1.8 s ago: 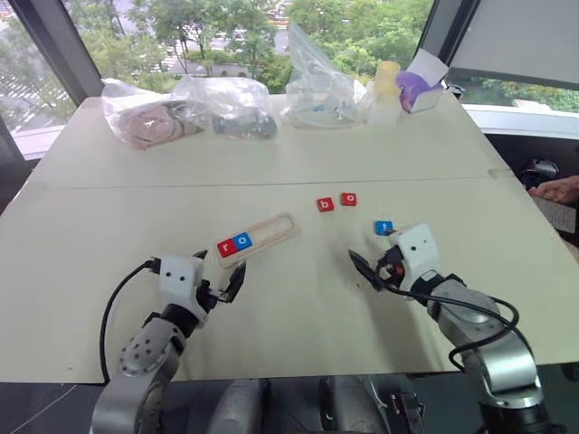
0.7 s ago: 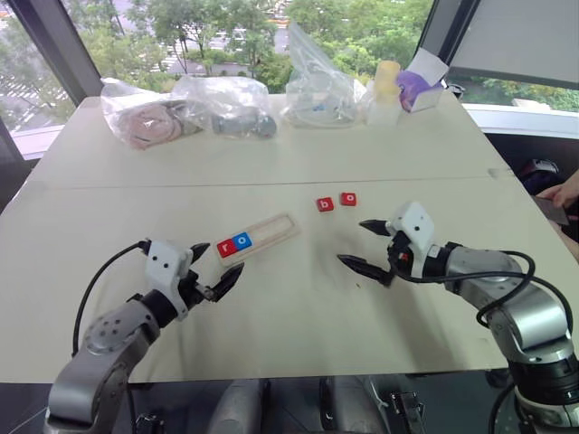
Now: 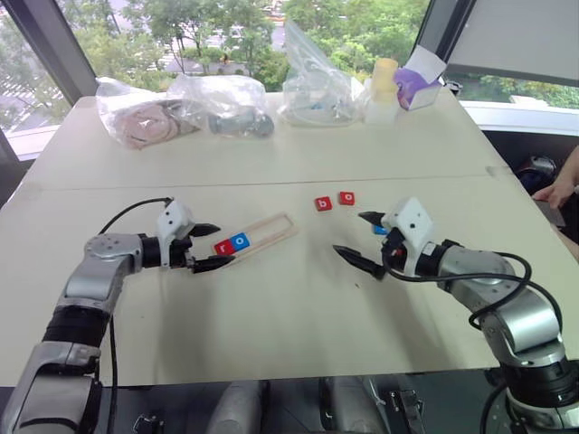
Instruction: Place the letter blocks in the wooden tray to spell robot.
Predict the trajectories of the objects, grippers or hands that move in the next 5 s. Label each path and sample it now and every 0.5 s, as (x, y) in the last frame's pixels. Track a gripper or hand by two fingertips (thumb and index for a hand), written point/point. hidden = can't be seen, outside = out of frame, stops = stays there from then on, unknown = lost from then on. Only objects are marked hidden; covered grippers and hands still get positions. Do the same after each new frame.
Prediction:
wooden tray: (255, 239) (256, 239) (258, 240) (260, 240) (275, 260) (297, 290) (290, 291) (284, 291) stops
red letter r block: (224, 248) (225, 248) (227, 248) (231, 247) (248, 263) (266, 288) (259, 290) (253, 290) stops
blue letter o block: (240, 241) (241, 241) (243, 241) (249, 240) (269, 258) (290, 286) (284, 287) (278, 288) stops
red letter b block: (323, 203) (324, 204) (326, 205) (326, 206) (326, 206) (326, 206) (318, 206) (311, 205) (309, 204) (309, 204) (330, 222)
left gripper: (220, 229)/(235, 258) (224, 234)/(237, 263) (228, 235)/(240, 265) (231, 234)/(243, 263) (246, 252)/(253, 282) (267, 272)/(269, 310) (251, 273)/(256, 315) (225, 280)/(235, 318) (214, 275)/(229, 313) (216, 263)/(231, 303) (220, 252)/(236, 292)
right gripper: (357, 214)/(333, 246) (358, 216)/(333, 248) (358, 218)/(333, 249) (358, 218)/(332, 250) (359, 216)/(333, 248) (359, 213)/(333, 245) (335, 201)/(315, 225) (309, 193)/(295, 212) (300, 190)/(291, 210) (299, 188)/(293, 208) (328, 213)/(320, 224)
human hand: (532, 196)/(550, 208) (534, 199)/(547, 214) (536, 201)/(546, 219) (537, 202)/(547, 219) (537, 201)/(546, 216) (537, 201)/(546, 215) (526, 195)/(535, 210) (517, 190)/(525, 202) (515, 188)/(523, 200) (515, 188)/(524, 202) (520, 190)/(530, 205)

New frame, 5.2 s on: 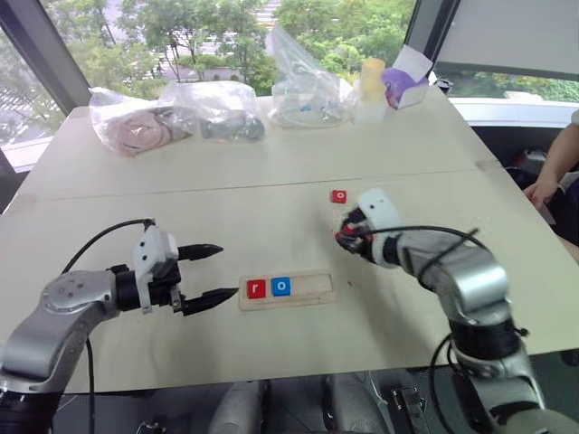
red letter b block: (345, 233) (373, 274) (374, 275) (374, 276) (367, 274) (351, 270) (350, 269) (348, 261) (332, 270) (311, 282) (301, 286)
left gripper: (223, 249)/(239, 289) (241, 227)/(256, 269) (248, 234)/(262, 273) (250, 239)/(263, 277) (247, 241)/(261, 278) (244, 241)/(259, 278) (244, 240)/(259, 277) (242, 241)/(258, 278) (242, 242)/(257, 279) (242, 245)/(257, 283) (243, 246)/(260, 284)
right gripper: (345, 224)/(336, 236) (373, 263)/(362, 278) (373, 258)/(368, 291) (371, 258)/(374, 297) (365, 261)/(367, 287) (359, 270)/(356, 277) (353, 253)/(350, 285) (348, 251)/(344, 269) (332, 260)/(329, 280) (311, 271)/(310, 292) (301, 271)/(299, 294)

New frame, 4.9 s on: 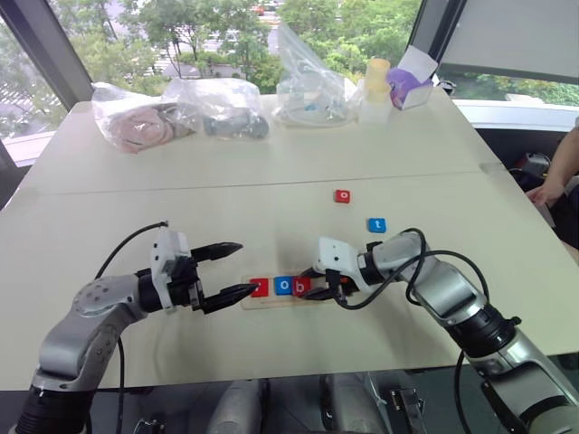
red letter o block: (342, 196) (342, 196) (341, 196) hidden (340, 195) (343, 202) (364, 238) (378, 269) (380, 271) (384, 272) (373, 273)
left gripper: (243, 246)/(260, 285) (243, 245)/(260, 283) (243, 244)/(260, 281) (243, 242)/(261, 280) (243, 242)/(260, 279) (242, 240)/(259, 278) (244, 240)/(261, 278) (246, 239)/(263, 277) (245, 234)/(262, 272) (246, 241)/(263, 280) (247, 239)/(264, 279)
right gripper: (299, 275)/(299, 297) (305, 254)/(302, 282) (311, 234)/(305, 267) (335, 189)/(315, 214) (332, 177)/(325, 197) (340, 196)/(332, 206) (362, 230)/(353, 239) (378, 247)/(359, 269) (392, 255)/(389, 295) (379, 257)/(382, 296) (370, 263)/(371, 284)

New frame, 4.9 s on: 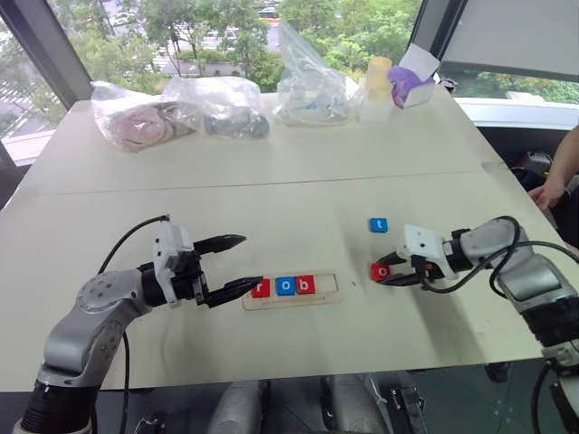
red letter o block: (380, 271) (346, 279) (325, 283) stops
right gripper: (376, 261)/(377, 282) (342, 269)/(344, 291) (321, 272)/(322, 295) (318, 266)/(320, 302) (314, 255)/(315, 295) (312, 249)/(314, 289) (319, 246)/(320, 286) (327, 243)/(328, 284) (334, 241)/(335, 282) stops
human hand: (528, 193)/(538, 208) (528, 193)/(538, 208) (528, 193)/(538, 208) (528, 193)/(538, 208) (530, 194)/(540, 209) (529, 193)/(539, 208) (528, 192)/(538, 204) (527, 191)/(537, 200) stops

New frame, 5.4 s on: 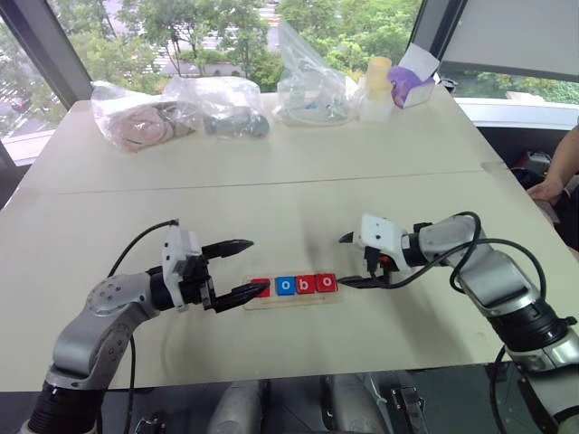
blue letter o block: (285, 286) (285, 286) (282, 286) (277, 286) stops
red letter b block: (305, 284) (305, 284) (302, 284) (295, 285) stops
red letter o block: (326, 282) (325, 282) (320, 282) (313, 283) stops
blue letter t block: hidden hidden (378, 224) (379, 225) (379, 225) (378, 224) (377, 223) (378, 251) (378, 278) stops
left gripper: (254, 242)/(270, 284) (254, 243)/(270, 285) (254, 244)/(270, 286) (254, 244)/(270, 285) (254, 244)/(270, 285) (256, 242)/(272, 283) (258, 241)/(274, 282) (265, 240)/(281, 283) (272, 240)/(288, 283) (272, 238)/(286, 281) (267, 238)/(283, 280)
right gripper: (338, 241)/(337, 280) (337, 243)/(335, 282) (331, 246)/(330, 286) (325, 248)/(322, 287) (332, 239)/(329, 277) (354, 217)/(343, 249) (372, 199)/(355, 225) (376, 233)/(362, 253) (381, 268)/(369, 281) (389, 255)/(375, 290) (380, 257)/(377, 296)

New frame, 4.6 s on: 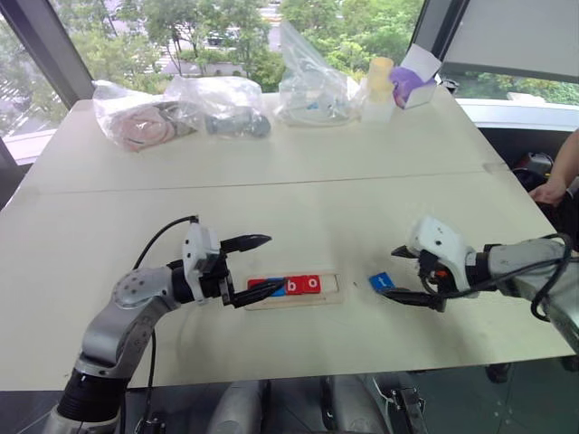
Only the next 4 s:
blue letter t block: (381, 282) (380, 281) (373, 276) (350, 275) (334, 280) (331, 280) stops
right gripper: (391, 253)/(377, 291) (377, 258)/(377, 298) (366, 262)/(368, 290) (344, 265)/(344, 286) (329, 267)/(328, 292) (327, 262)/(326, 296) (340, 245)/(337, 284) (345, 238)/(341, 276) (343, 239)/(337, 276)
human hand: (529, 193)/(538, 202) (528, 193)/(538, 202) (526, 191)/(535, 199) (527, 190)/(536, 197) (526, 189)/(536, 197) (526, 190)/(536, 197) (527, 191)/(537, 199) (526, 191)/(543, 202) (526, 191)/(548, 208)

